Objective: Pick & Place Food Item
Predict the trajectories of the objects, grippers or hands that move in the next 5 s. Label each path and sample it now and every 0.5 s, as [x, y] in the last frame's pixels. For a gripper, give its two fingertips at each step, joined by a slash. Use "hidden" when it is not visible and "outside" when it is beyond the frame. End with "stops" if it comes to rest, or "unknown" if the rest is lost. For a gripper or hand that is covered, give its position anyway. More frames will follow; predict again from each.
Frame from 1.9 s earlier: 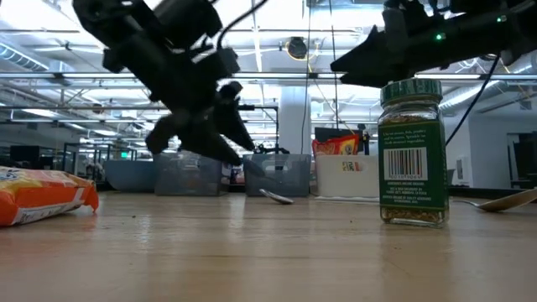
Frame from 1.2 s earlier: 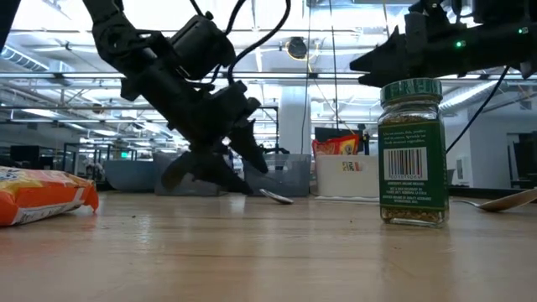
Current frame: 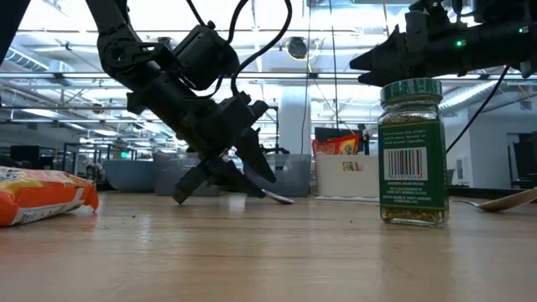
spoon with grey-green handle: [319, 198] [321, 190] [323, 182] [326, 175] [328, 150] [326, 119] [326, 109] [326, 109] [327, 107] [326, 108] [325, 100]
robot's left gripper: [275, 181]/[265, 196] [271, 186]/[268, 191] [269, 188]/[269, 188] [288, 168]/[288, 168] [287, 139]/[287, 139] [286, 83]/[286, 83] [281, 91]/[281, 91] [284, 90]/[284, 90] [286, 90]/[286, 90] [287, 90]/[286, 90] [283, 68]/[277, 65]
robot's right gripper: [350, 67]/[358, 80] [350, 67]/[358, 80] [350, 67]/[358, 80] [350, 71]/[357, 83] [348, 91]/[350, 95] [351, 108]/[344, 112] [346, 110]/[342, 112] [347, 116]/[345, 116] [347, 120]/[347, 120] [345, 117]/[344, 117] [340, 111]/[340, 111]

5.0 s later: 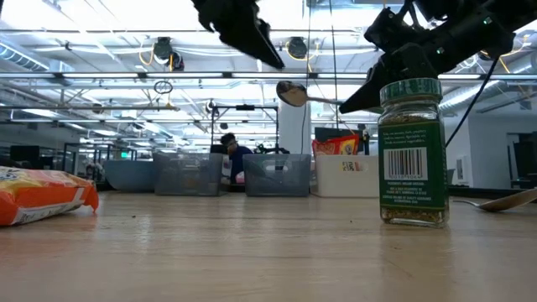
spoon with grey-green handle: [325, 100] [322, 91] [314, 93] [284, 114] [284, 138] [285, 139] [286, 140] [288, 146] [291, 152] [289, 163] [282, 176]
robot's left gripper: [283, 68]/[277, 65] [249, 28]/[241, 13] [241, 48]/[234, 33] [239, 48]/[230, 30] [239, 42]/[228, 23] [239, 43]/[228, 24] [240, 39]/[229, 20] [240, 40]/[229, 21] stops
robot's right gripper: [340, 111]/[340, 111] [326, 100]/[326, 100] [317, 99]/[318, 99] [288, 120]/[289, 120] [288, 140]/[288, 139] [297, 146]/[297, 146] [290, 146]/[290, 145] [291, 156]/[292, 156] stops

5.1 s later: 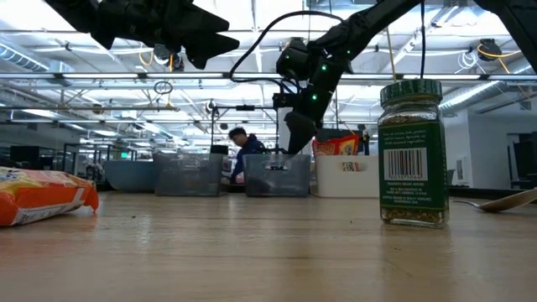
robot's left gripper: [239, 44]/[228, 25] [241, 42]/[232, 22] [243, 32]/[235, 10] [244, 22]/outside [248, 32]/[235, 3] [241, 35]/outside [244, 44]/[234, 7] [244, 79]/[239, 56] [244, 90]/[240, 73] stops
robot's right gripper: [290, 157]/[293, 155] [276, 106]/[283, 107] [320, 25]/[322, 39] [380, 4]/[368, 28] [388, 33]/[368, 58] [390, 52]/[370, 75] [398, 137]/[383, 147] [414, 147]/[417, 155] [405, 151]/[411, 157] [432, 179]/[440, 177] [439, 195]/[448, 192]

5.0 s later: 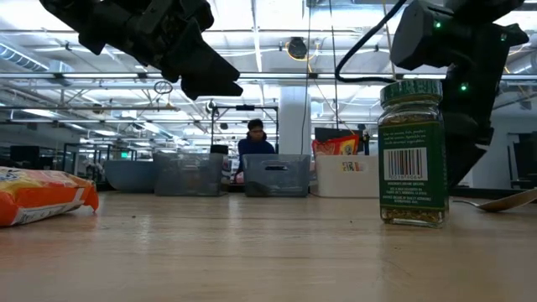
spoon with orange handle: [472, 202] [472, 202] [472, 202] [470, 202] [455, 188] [414, 150] [376, 110] [356, 79] [352, 71] [351, 68] [351, 65]
robot's left gripper: [243, 92]/[239, 76] [243, 92]/[239, 76] [243, 92]/[238, 76] [242, 92]/[239, 75] [242, 92]/[238, 75] [247, 88]/[243, 83] [264, 44]/[259, 48] [280, 39]/[272, 50] [290, 35]/[282, 50] [294, 26]/[289, 32] [290, 38]/[284, 45]
robot's right gripper: [439, 195]/[448, 192] [441, 198]/[449, 195] [449, 211]/[456, 207] [461, 212]/[462, 211] [449, 197]/[449, 197] [395, 150]/[395, 150] [358, 104]/[358, 104] [347, 75]/[347, 76] [349, 71]/[349, 72] [347, 71]/[347, 72] [349, 67]/[349, 68]

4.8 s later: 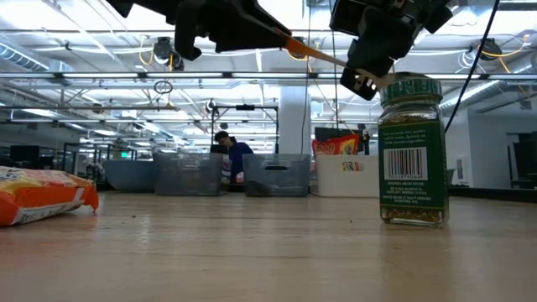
spoon with orange handle: [351, 66] [353, 64] [354, 61] [355, 59] [349, 59] [338, 65] [311, 92] [283, 102] [264, 134] [274, 159] [277, 164]
robot's left gripper: [291, 34]/[286, 40] [289, 38]/[285, 43] [289, 34]/[286, 35] [293, 13]/[291, 14] [291, 16]/[290, 16] [287, 19]/[287, 19] [271, 51]/[271, 51] [264, 56]/[264, 56] [256, 106]/[256, 106] [270, 132]/[270, 132] [279, 142]/[279, 142]
robot's right gripper: [349, 67]/[348, 68] [349, 67]/[348, 68] [349, 66]/[349, 67] [350, 65]/[349, 66] [346, 64]/[345, 68] [325, 45]/[317, 69] [311, 38]/[309, 57] [338, 56]/[338, 71] [359, 73]/[356, 93] [361, 78]/[358, 97] [361, 82]/[359, 100]

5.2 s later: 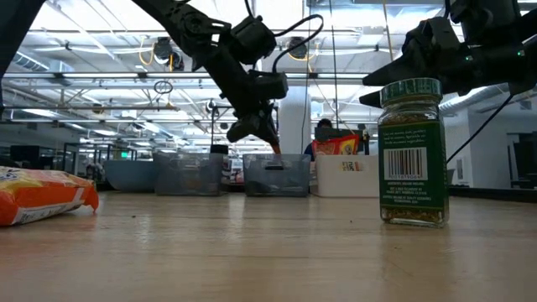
spoon with orange handle: [278, 166] [279, 172] [279, 172] [279, 178] stops
robot's left gripper: [279, 142]/[279, 143] [273, 149]/[271, 152] [272, 145]/[268, 154] [282, 107]/[280, 114] [294, 64]/[292, 61] [268, 35]/[261, 22] [217, 15]/outside [127, 44]/[108, 7] outside outside outside
robot's right gripper: [362, 83]/[359, 101] [361, 83]/[359, 101] [361, 84]/[359, 100] [361, 83]/[359, 100] [361, 82]/[359, 98] [359, 70]/[357, 88] [362, 75]/[358, 94] [363, 62]/[355, 87] [366, 73]/[357, 99] [394, 61]/[376, 91] [410, 47]/[387, 80]

